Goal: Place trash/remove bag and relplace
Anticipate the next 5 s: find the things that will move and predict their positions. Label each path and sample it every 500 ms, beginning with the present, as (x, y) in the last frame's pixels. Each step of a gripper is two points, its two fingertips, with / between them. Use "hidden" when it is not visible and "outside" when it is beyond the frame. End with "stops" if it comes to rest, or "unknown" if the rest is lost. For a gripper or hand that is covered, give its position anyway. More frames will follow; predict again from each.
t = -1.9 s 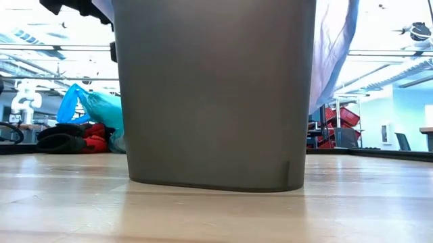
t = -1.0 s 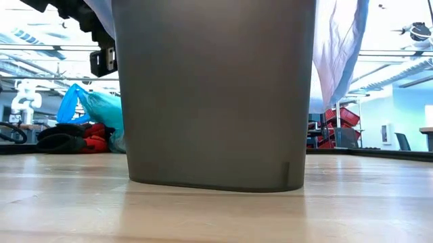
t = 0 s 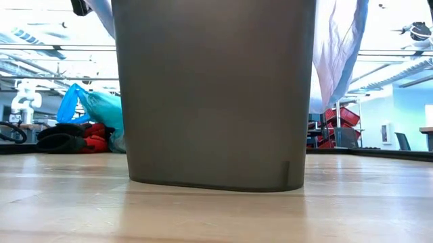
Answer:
dark gray trash bin: (215, 89) (213, 87) (208, 84) (206, 83) (205, 82) (205, 81) (206, 81) (209, 80) stops
white trash bag with blue drawstring: (230, 37) (225, 37) (215, 37) (212, 37) (211, 38) (210, 38) (211, 38) (213, 37) (215, 38) stops
robot's left gripper: outside outside outside outside (120, 17)/(120, 17) (120, 49)/(120, 49) (122, 53)/(122, 53) (116, 57)/(116, 57) (115, 3)/(115, 3) (127, 32)/(127, 32) (127, 54)/(127, 54)
robot's right gripper: outside (216, 40)/(216, 40) (204, 67)/(204, 67) (201, 80)/(201, 80) (200, 83)/(200, 83) (197, 89)/(197, 89) (205, 77)/(205, 77) (213, 42)/(213, 42) (205, 64)/(205, 64) (204, 66)/(204, 66) (213, 57)/(213, 57)

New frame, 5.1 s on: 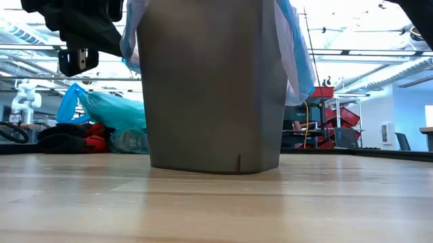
robot's left gripper: (127, 54)/(127, 54) (127, 55)/(127, 55) (121, 7)/(121, 7) outside (161, 28)/(161, 28) (188, 60)/(188, 60) (189, 72)/(189, 72) (184, 77)/(184, 77) (169, 59)/(169, 59) (152, 28)/(152, 28) (148, 31)/(148, 31)
robot's right gripper: (212, 46)/(212, 46) (212, 5)/(212, 5) outside outside outside outside (311, 21)/(311, 21) (285, 39)/(285, 39) (289, 39)/(289, 39) (300, 13)/(300, 13) (305, 49)/(305, 49)

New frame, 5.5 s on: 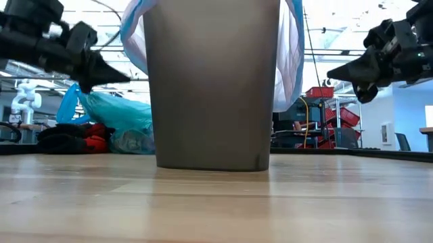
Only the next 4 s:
robot's left gripper: (134, 77)/(134, 77) (126, 107)/(126, 107) (130, 83)/(130, 83) (108, 72)/(108, 72) (112, 76)/(112, 76) stops
robot's right gripper: (326, 74)/(326, 74) (328, 88)/(328, 88) (328, 77)/(328, 77) (332, 77)/(332, 77) stops

